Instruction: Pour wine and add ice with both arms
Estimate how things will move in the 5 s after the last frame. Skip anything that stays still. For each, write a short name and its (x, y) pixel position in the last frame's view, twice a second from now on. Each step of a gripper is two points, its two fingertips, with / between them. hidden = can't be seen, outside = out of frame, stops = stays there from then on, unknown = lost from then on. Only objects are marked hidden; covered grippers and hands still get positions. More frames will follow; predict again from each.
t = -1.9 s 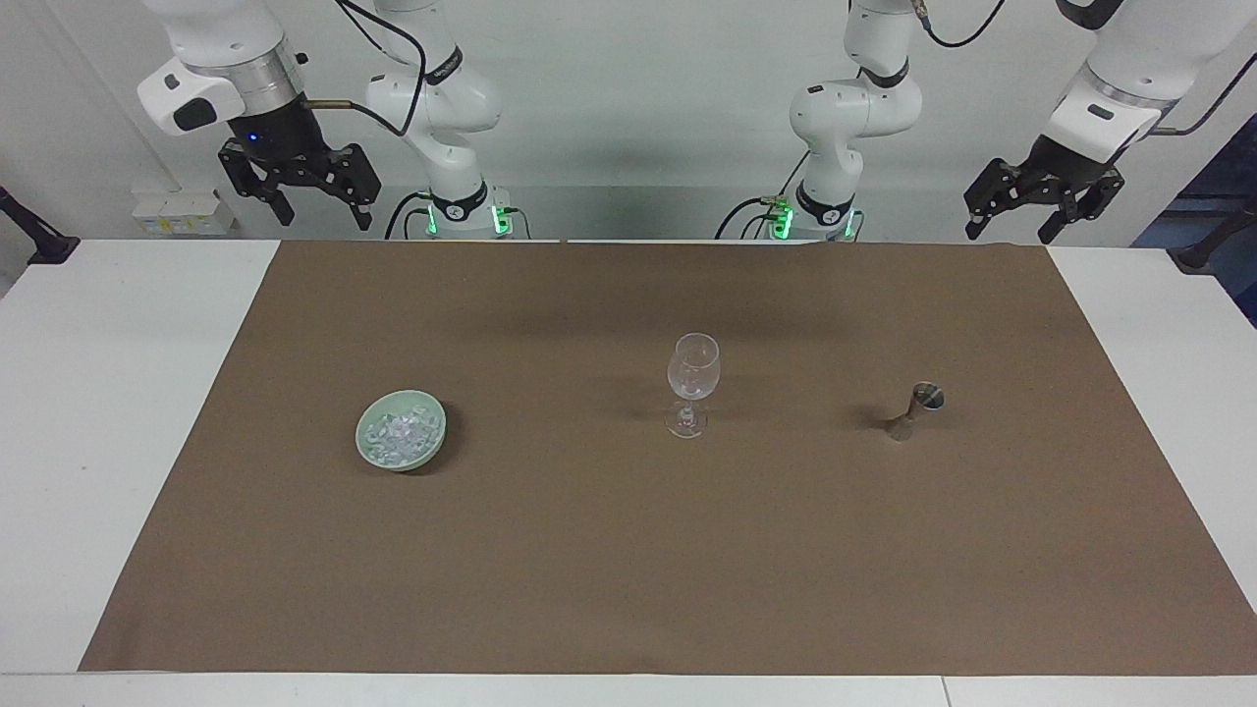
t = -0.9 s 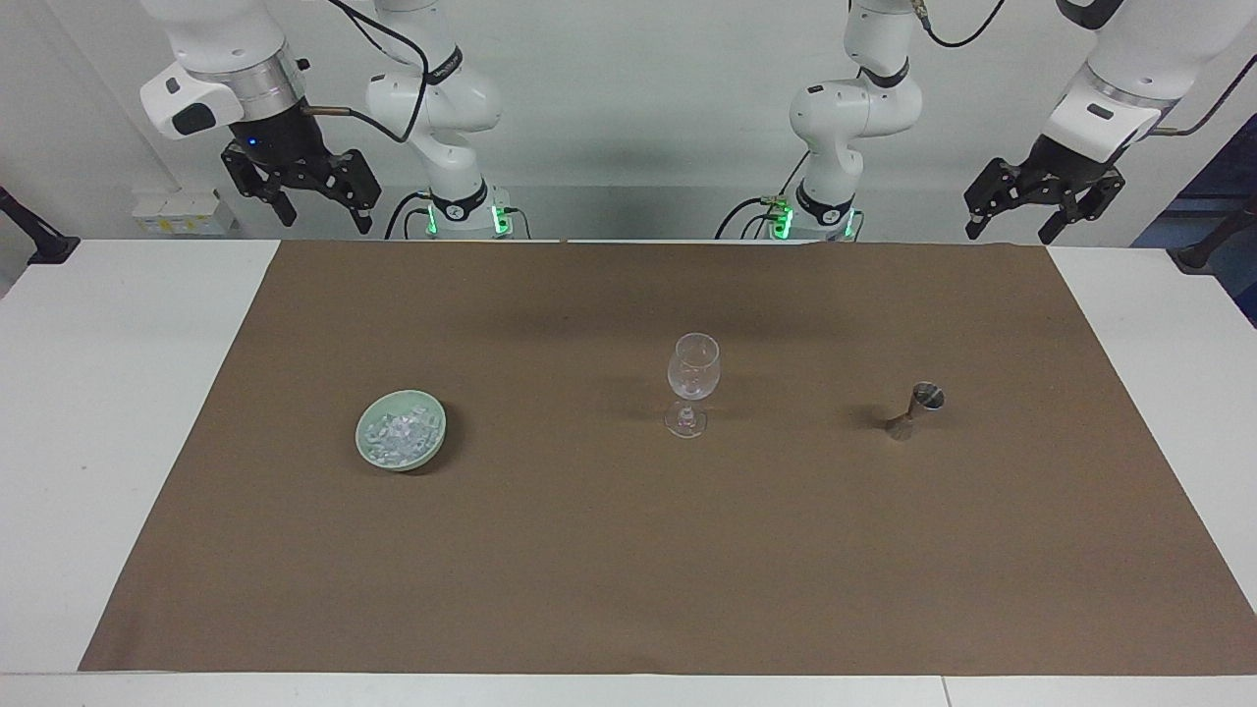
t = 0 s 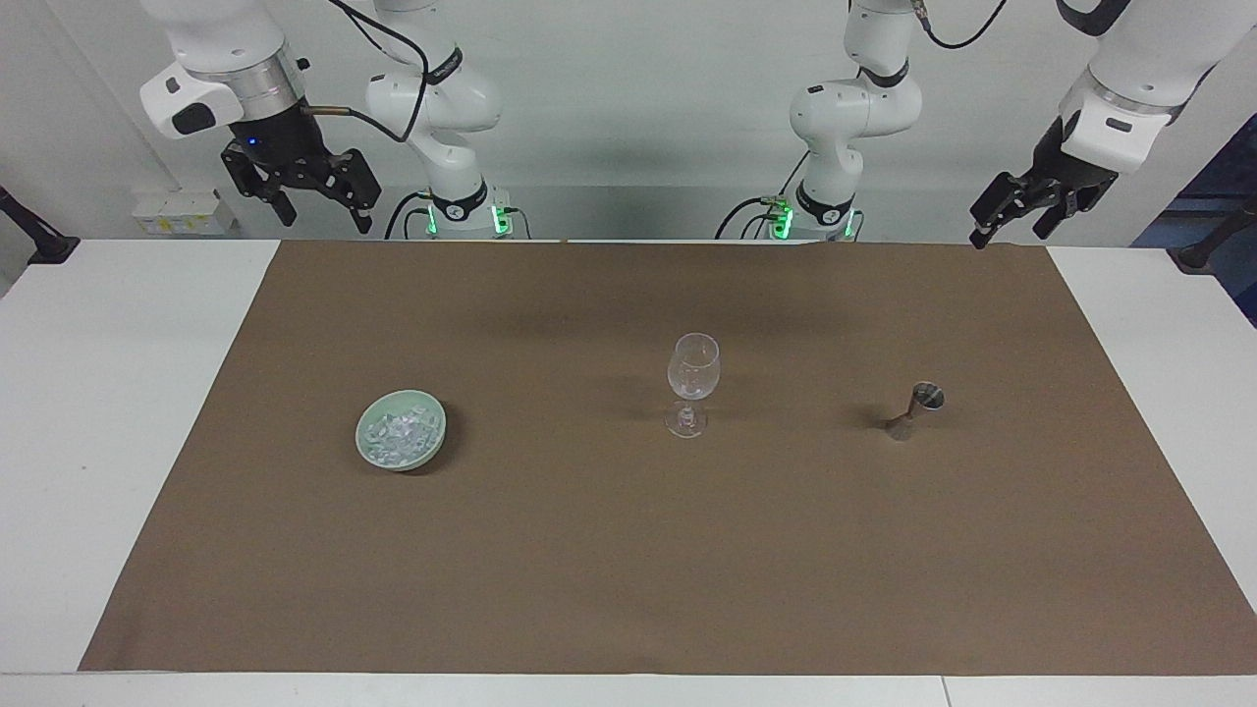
robot's left gripper: (980, 242)/(1039, 233) (982, 276)/(1015, 247) (1014, 331)/(1011, 290) (1024, 355)/(1000, 309) (1040, 380)/(1006, 332) (1030, 411)/(994, 361) (1002, 427)/(970, 380) (961, 420)/(935, 377) (933, 435)/(907, 391) stops

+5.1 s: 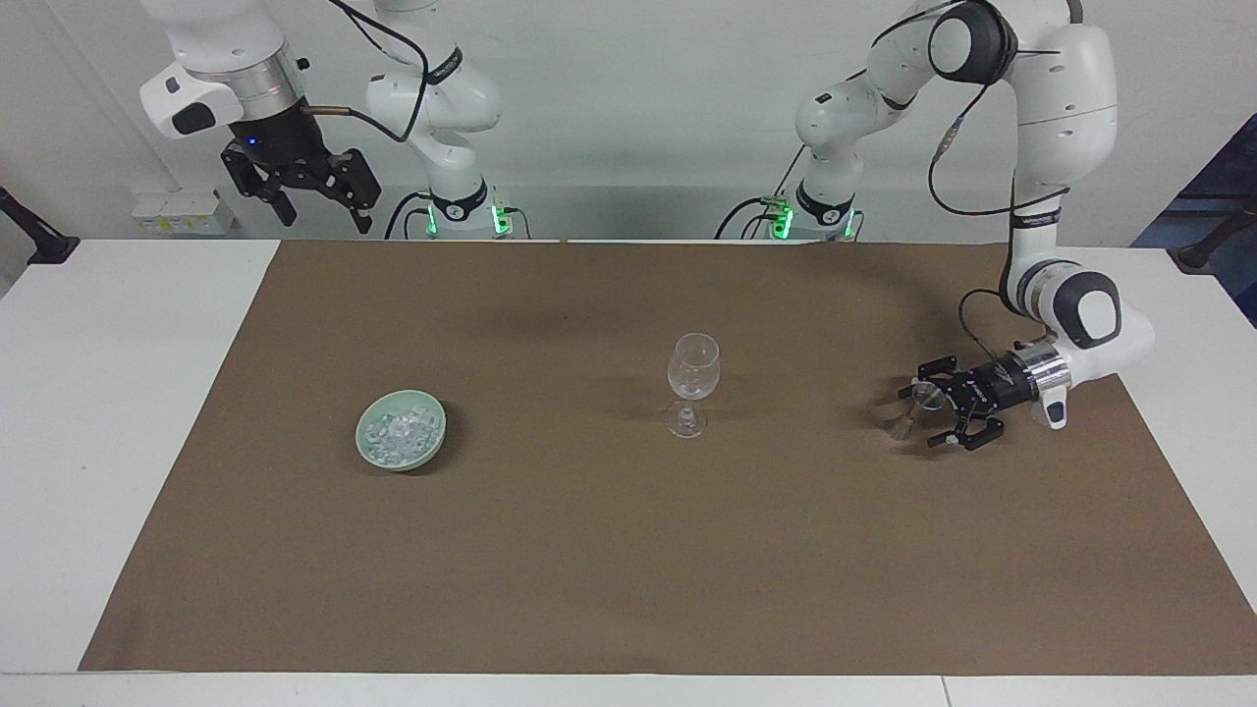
metal jigger: (915, 410) (915, 410) (915, 410) (914, 410) (915, 412) (917, 412) (916, 408) (900, 392) (867, 372) (806, 358) (765, 345)
robot's left gripper: (930, 443)/(902, 399) (933, 442)/(904, 399) (925, 440)/(901, 403) (919, 437)/(901, 408) (912, 431)/(902, 416) (910, 428)/(903, 418) (910, 424)/(903, 413) (894, 410)/(888, 398) (862, 390)/(856, 377) (795, 379)/(789, 366) (753, 363)/(749, 350)

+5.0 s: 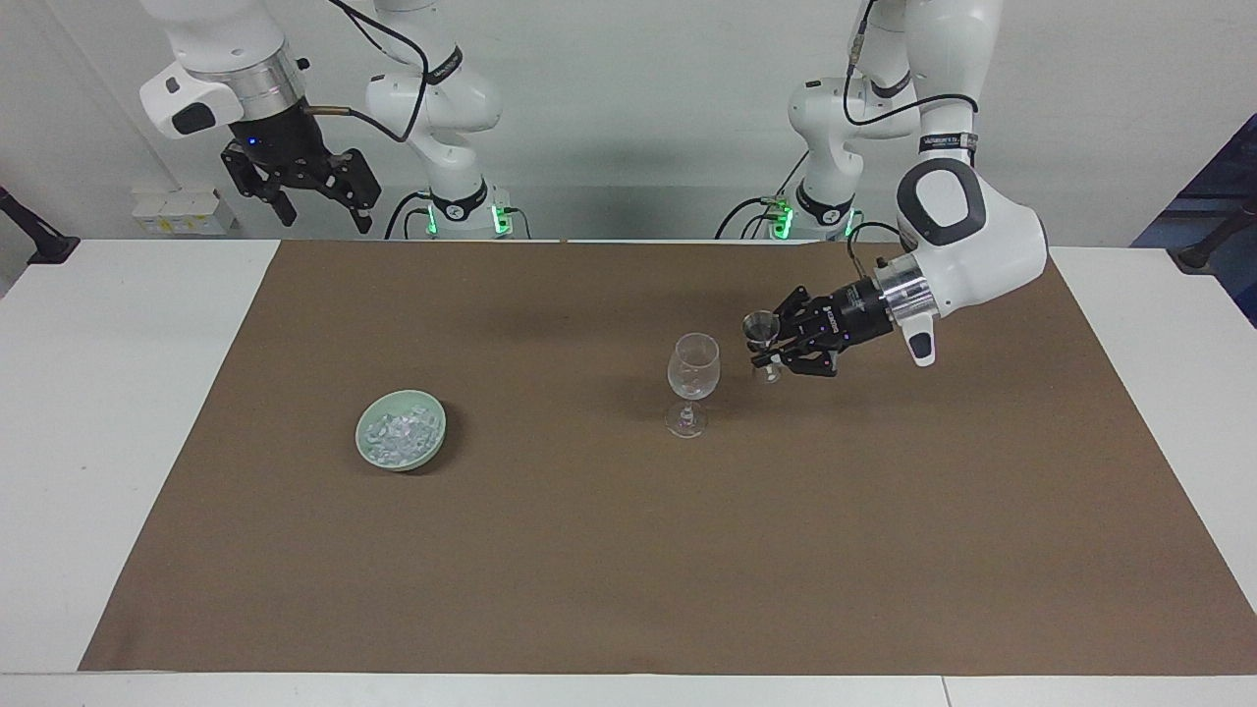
metal jigger: (766, 346) (752, 340) (748, 342) (747, 343) (739, 344) stops

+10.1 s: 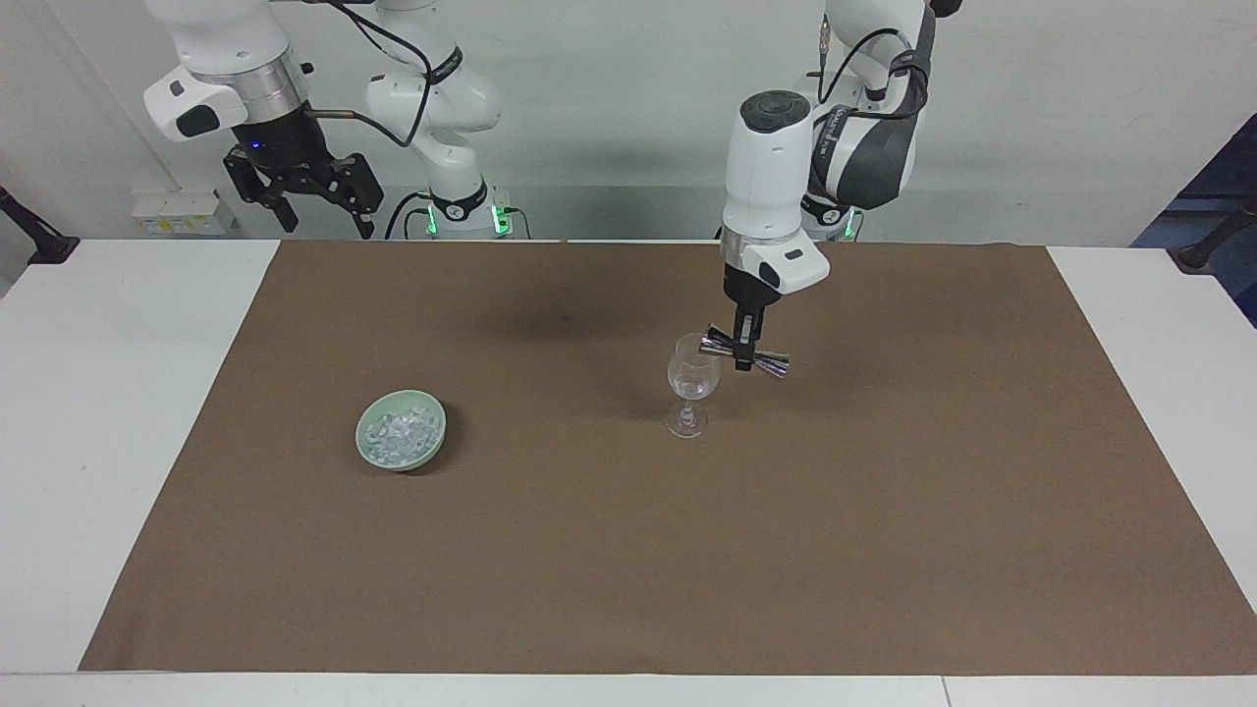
metal jigger: (744, 353) (743, 349) (765, 345) (821, 350) (862, 367) (878, 387) (917, 396) (927, 399) (912, 398) (904, 398) (898, 401)
robot's left gripper: (744, 369)/(745, 359) (740, 366)/(741, 356) (763, 360)/(763, 349) (818, 368)/(814, 356) (860, 387)/(854, 375) (870, 406)/(863, 394) (918, 415)/(908, 402) (920, 416)/(910, 405) (906, 415)/(896, 404) (898, 414)/(889, 403) (893, 417)/(884, 407)
robot's right gripper: (295, 227)/(366, 234) (296, 231)/(368, 236) (298, 241)/(369, 246) (304, 261)/(374, 266) (311, 319)/(377, 325) (334, 388)/(394, 393) (352, 418)/(409, 422) (371, 438)/(426, 442) (374, 438)/(429, 441) (372, 430)/(425, 432) (376, 429)/(422, 431)

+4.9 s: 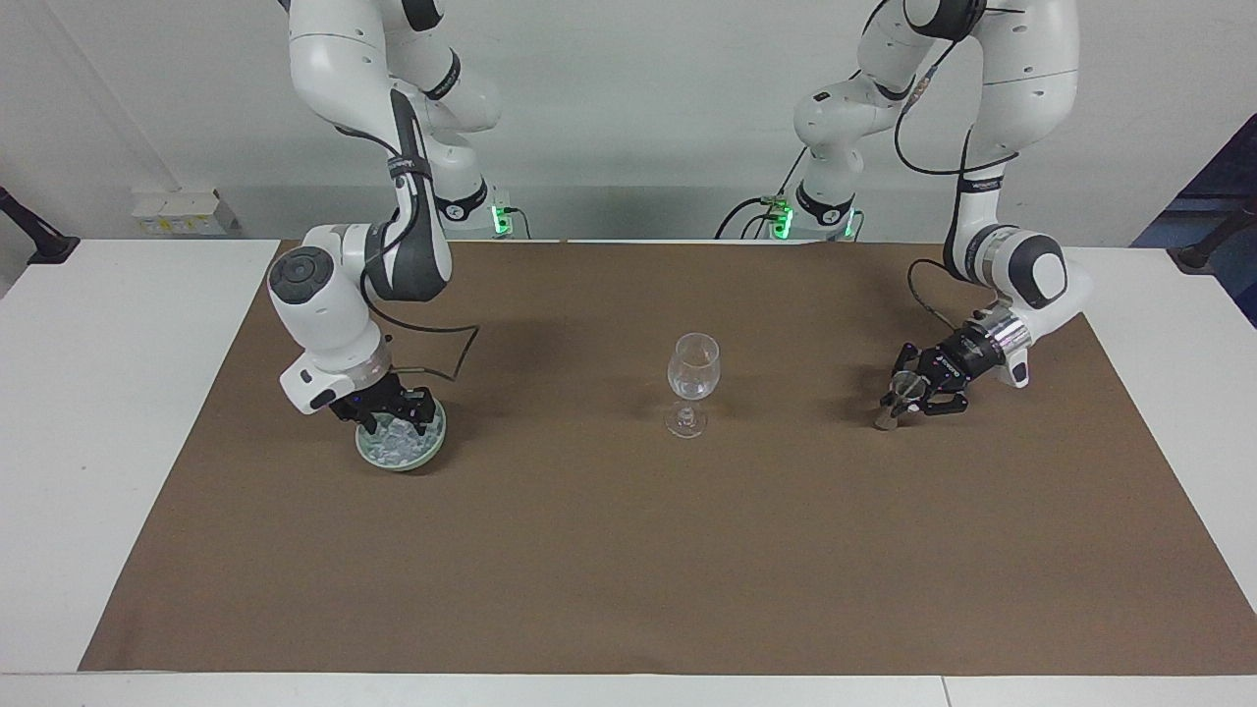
clear ice cube: (399, 428) (399, 428) (393, 424) (379, 390) (363, 347) (407, 329) (499, 312) (617, 312) (665, 301) (689, 315) (697, 326)
robot's left gripper: (894, 417)/(885, 407) (895, 419)/(885, 409) (892, 419)/(883, 409) (895, 421)/(879, 405) (911, 428)/(877, 391) (926, 419)/(889, 379) (962, 399)/(929, 360) (997, 370)/(973, 334) (1023, 353)/(1021, 324) (1007, 338)/(1029, 317) (954, 337)/(995, 322)
robot's right gripper: (376, 430)/(421, 431) (389, 431)/(413, 432) (389, 429)/(405, 429) (375, 397)/(392, 397) (356, 349)/(374, 350) (372, 331)/(391, 333) (494, 318)/(513, 319) (608, 319)/(626, 320) (658, 307)/(676, 306) (690, 319)/(708, 318) (693, 337)/(711, 337)

